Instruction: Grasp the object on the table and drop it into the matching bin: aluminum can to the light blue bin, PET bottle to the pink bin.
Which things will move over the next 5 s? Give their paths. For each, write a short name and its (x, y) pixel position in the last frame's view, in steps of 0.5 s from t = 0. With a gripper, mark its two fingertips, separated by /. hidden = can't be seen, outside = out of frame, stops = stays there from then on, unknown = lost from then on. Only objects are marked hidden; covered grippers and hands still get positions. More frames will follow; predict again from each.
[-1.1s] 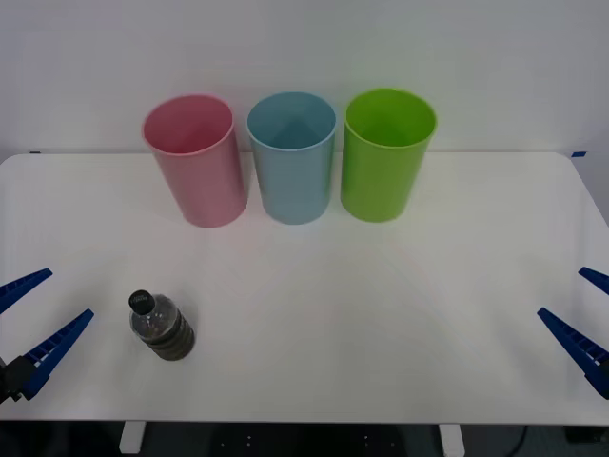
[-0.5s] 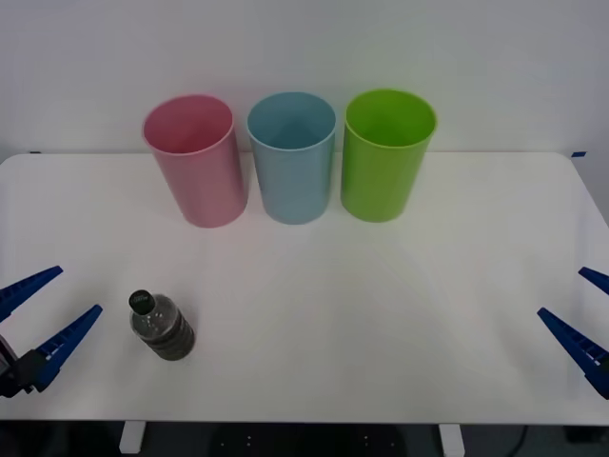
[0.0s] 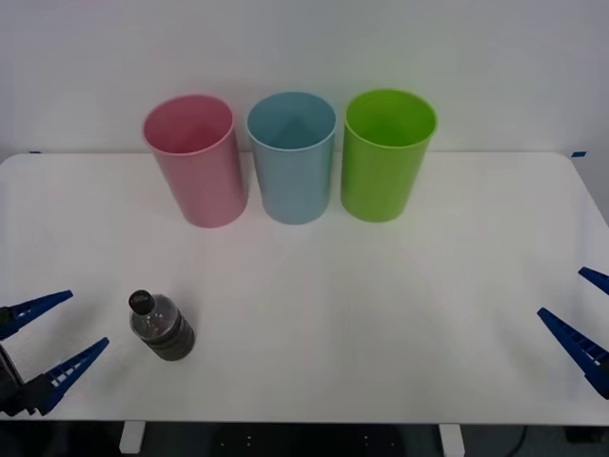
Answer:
PET bottle with black cap: (163, 327) (163, 327) (163, 327) (163, 327) (163, 327) (160, 325) (155, 323) (135, 276) (111, 214) (87, 152) (77, 91)
left gripper: (71, 293)/(108, 340) (99, 315)/(130, 366) (115, 311)/(148, 361) (132, 306)/(167, 353) (149, 301)/(186, 346) (156, 302)/(188, 337) (155, 308)/(179, 326) (139, 264)/(161, 277) (117, 201)/(139, 214) (96, 138)/(117, 151) (85, 78)/(105, 89)

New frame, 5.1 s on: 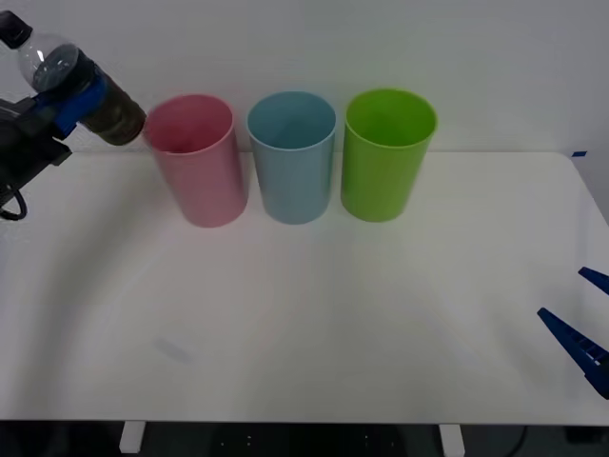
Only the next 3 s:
PET bottle with black cap: (76, 83) (122, 67) (155, 101) (186, 139) (214, 171) (214, 169) (208, 167)
left gripper: (84, 70)/(104, 81) (125, 60)/(147, 67) (132, 63)/(161, 72) (137, 68)/(174, 78) (137, 79)/(180, 92) (104, 133)/(142, 153) (68, 204)/(106, 242)

